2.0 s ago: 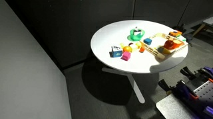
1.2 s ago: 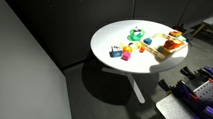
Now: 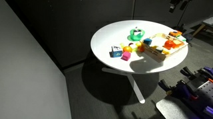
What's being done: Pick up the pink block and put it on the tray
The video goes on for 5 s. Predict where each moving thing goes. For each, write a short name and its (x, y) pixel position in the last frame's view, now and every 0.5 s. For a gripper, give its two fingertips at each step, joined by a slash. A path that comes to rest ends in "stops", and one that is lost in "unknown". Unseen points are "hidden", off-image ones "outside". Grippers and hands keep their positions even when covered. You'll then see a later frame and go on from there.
gripper: (182, 10)/(172, 13) (172, 18)/(162, 20) (163, 25)/(154, 28) (162, 25)/(154, 29) (157, 28)/(149, 32) (150, 33)/(144, 38) (145, 40)/(140, 45) (141, 45)/(137, 50) (137, 45)/(133, 51) stops

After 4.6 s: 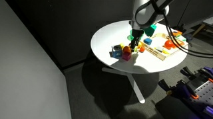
pink block: (126, 56) (126, 56) (126, 56) (126, 56) (126, 56) (126, 56) (126, 56) (126, 57) (126, 56) (127, 52) (132, 48)
gripper: (137, 46)/(133, 51) (137, 46)/(133, 51) (134, 48)/(131, 53) (131, 49)/(127, 55) (131, 48)/(126, 55) (132, 50)/(128, 56) (132, 51)/(127, 57) (130, 54)/(126, 58) (129, 53)/(127, 57) (131, 50)/(128, 53) (136, 45)/(133, 49)

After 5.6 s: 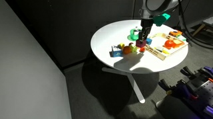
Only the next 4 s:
pink block: (141, 43) (150, 40) (157, 37) (159, 37) (158, 41) stops
gripper: (145, 40)/(142, 43) (156, 37)/(152, 40) (162, 35)/(158, 38) (165, 33)/(160, 35) (166, 31)/(158, 34) (167, 32)/(160, 34) (173, 28)/(166, 32) (181, 26)/(174, 30) (184, 24)/(177, 28)

